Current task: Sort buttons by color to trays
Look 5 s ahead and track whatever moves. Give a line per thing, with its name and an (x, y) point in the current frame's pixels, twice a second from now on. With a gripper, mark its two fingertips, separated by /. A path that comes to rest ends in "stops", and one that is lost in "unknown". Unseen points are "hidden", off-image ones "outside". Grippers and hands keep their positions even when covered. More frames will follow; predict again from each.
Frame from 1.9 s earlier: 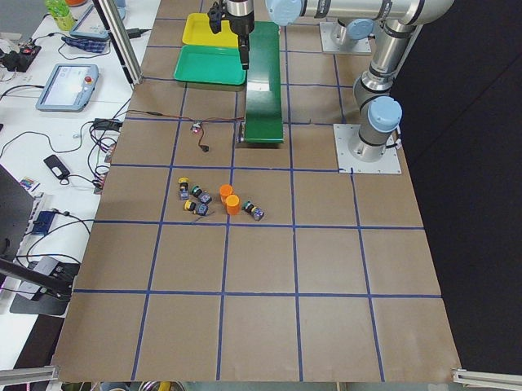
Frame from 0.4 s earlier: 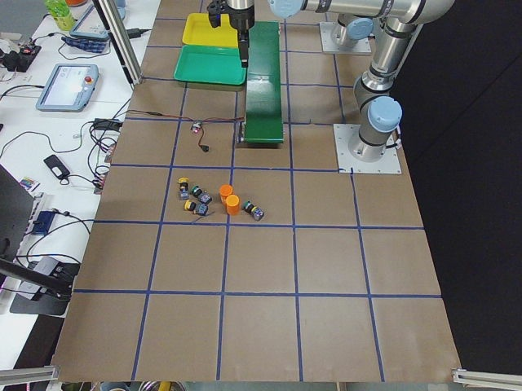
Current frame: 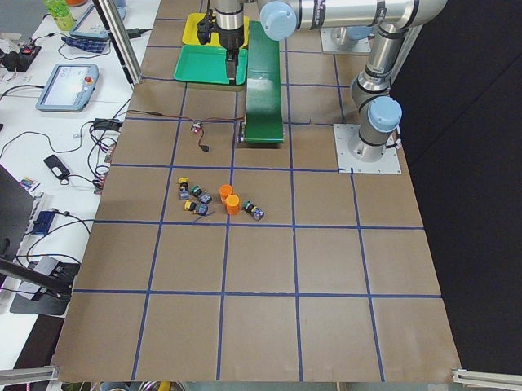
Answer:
orange cylinder: (226, 194) (226, 194) (226, 194) (226, 194) (226, 194) (228, 191) (235, 172) (248, 141) (260, 110) stops
robot's left gripper: (233, 85)/(236, 68) (220, 130)/(226, 112) (211, 173)/(223, 155) (208, 194)/(224, 177) (218, 202)/(232, 185) (224, 199)/(233, 188) (232, 174)/(238, 163) (253, 124)/(255, 114) (262, 111)/(262, 102) (262, 114)/(262, 106) (257, 113)/(256, 97)

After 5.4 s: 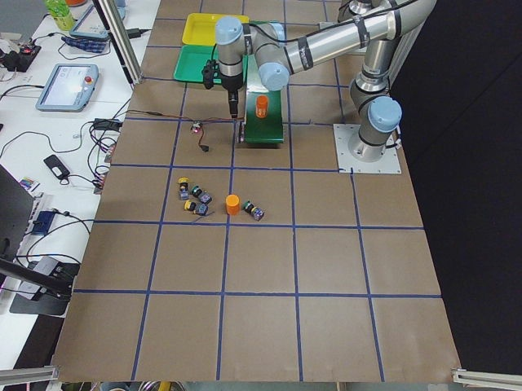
orange cylinder: (262, 107) hidden (262, 99) (262, 97) (262, 95) (262, 92) (262, 88) (262, 85) (262, 82) (262, 79) (262, 76)
yellow push button: (184, 188) (184, 188) (184, 188) (184, 188) (184, 188) (184, 188) (184, 188) (184, 188) (185, 187) (185, 185) (185, 173)
robot's left gripper: (234, 118)/(234, 102) (202, 158)/(205, 139) (180, 187)/(182, 167) (177, 196)/(180, 176) (178, 199)/(180, 179) (178, 198)/(179, 179) (178, 197)/(179, 177) (180, 195)/(181, 175) stops

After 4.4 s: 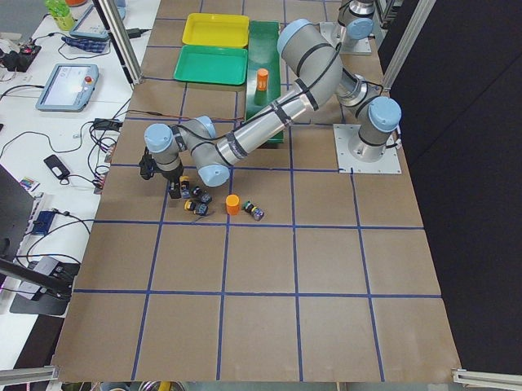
orange cylinder: (262, 80) (262, 77) (262, 74) (263, 71) (263, 68) (263, 66) hidden hidden (263, 57) stops
yellow push button: (185, 187) (185, 175) (186, 163) (190, 150) (221, 129) (252, 108) (258, 106) (258, 107) hidden hidden (259, 100)
robot's left gripper: (179, 196)/(180, 176) (182, 197)/(183, 177) (188, 194)/(188, 176) (190, 159)/(193, 143) (228, 113)/(231, 99) (256, 112)/(257, 98) (259, 118)/(260, 104) (247, 114)/(248, 97) (223, 152)/(223, 133) (215, 204)/(219, 182) (222, 216)/(225, 194)

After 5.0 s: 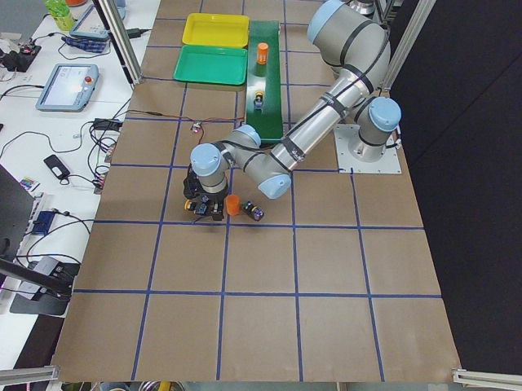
orange cylinder: (263, 54) (263, 51) (263, 49) (263, 46) hidden hidden hidden hidden (263, 35) stops
orange cylinder: (232, 204) (235, 193) (238, 181) (242, 165) (255, 128) (263, 107) (264, 107) (264, 107) (264, 104) (264, 101) (264, 99)
yellow push button: (259, 100) hidden hidden hidden hidden hidden hidden hidden hidden hidden (259, 73)
robot's left gripper: (222, 216)/(225, 194) (230, 216)/(232, 195) (237, 209)/(238, 197) (245, 169)/(245, 158) (264, 123)/(264, 113) (266, 110)/(266, 101) (267, 114)/(266, 105) (256, 115)/(256, 98) (248, 137)/(246, 118) (243, 171)/(241, 151) (241, 193)/(238, 172)
robot's right gripper: outside outside outside outside outside (257, 9)/outside (268, 18)/(261, 8) (275, 24)/(260, 17) (275, 26)/(257, 21) (275, 32)/(257, 30) (272, 35)/(255, 34)

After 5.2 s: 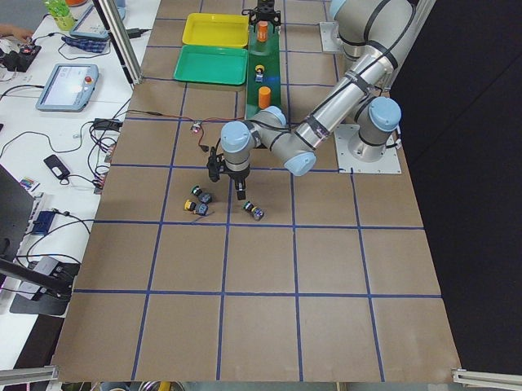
orange cylinder: (264, 98) (264, 95) (264, 92) (264, 89) (264, 86) (264, 84) hidden hidden hidden hidden (264, 70)
yellow push button: (259, 73) (259, 71) (259, 68) (259, 66) (259, 63) (259, 61) hidden hidden hidden hidden (259, 49)
green push button: (254, 210) (254, 210) (254, 210) (254, 210) (254, 211) (255, 206) (256, 171) (258, 136) (259, 110) hidden hidden
robot's left gripper: (242, 197)/(239, 176) (244, 202)/(242, 181) (247, 207)/(246, 185) (251, 217)/(253, 196) (254, 221)/(260, 201) (253, 213)/(257, 204) (239, 169)/(244, 163) (253, 121)/(260, 118) (254, 111)/(265, 108) (229, 122)/(249, 115) (201, 160)/(220, 148)

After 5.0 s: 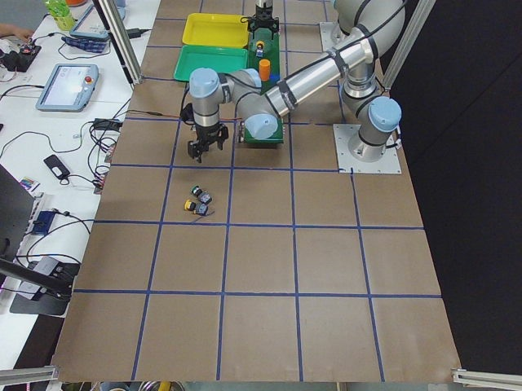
orange cylinder: (264, 70) (264, 67) (264, 64) (264, 62) (264, 59) (264, 57) (264, 54) (264, 52) (264, 49) (264, 47) (264, 45)
yellow push button: (259, 49) (259, 46) (259, 44) (259, 41) (257, 37) (256, 32) (244, 31) (232, 29) (226, 29) stops
green push button: (201, 195) (201, 195) (201, 195) (202, 194) (204, 193) (206, 192) (222, 166) (240, 134) hidden hidden hidden
robot's left gripper: (200, 161)/(220, 150) (191, 199)/(208, 183) (197, 196)/(213, 180) (198, 196)/(215, 182) (196, 198)/(214, 185) (202, 197)/(212, 189) (205, 182)/(213, 177) (235, 144)/(243, 141) (253, 109)/(262, 109) (256, 109)/(267, 111) (243, 116)/(264, 118)
robot's right gripper: (271, 41)/(254, 41) (271, 41)/(254, 41) (271, 41)/(254, 41) (271, 42)/(255, 41) (269, 42)/(256, 42) (260, 38)/(254, 38) (237, 24)/(232, 23) (227, 25)/(221, 24) (238, 19)/(221, 18) (258, 15)/(241, 15) (272, 24)/(255, 26)

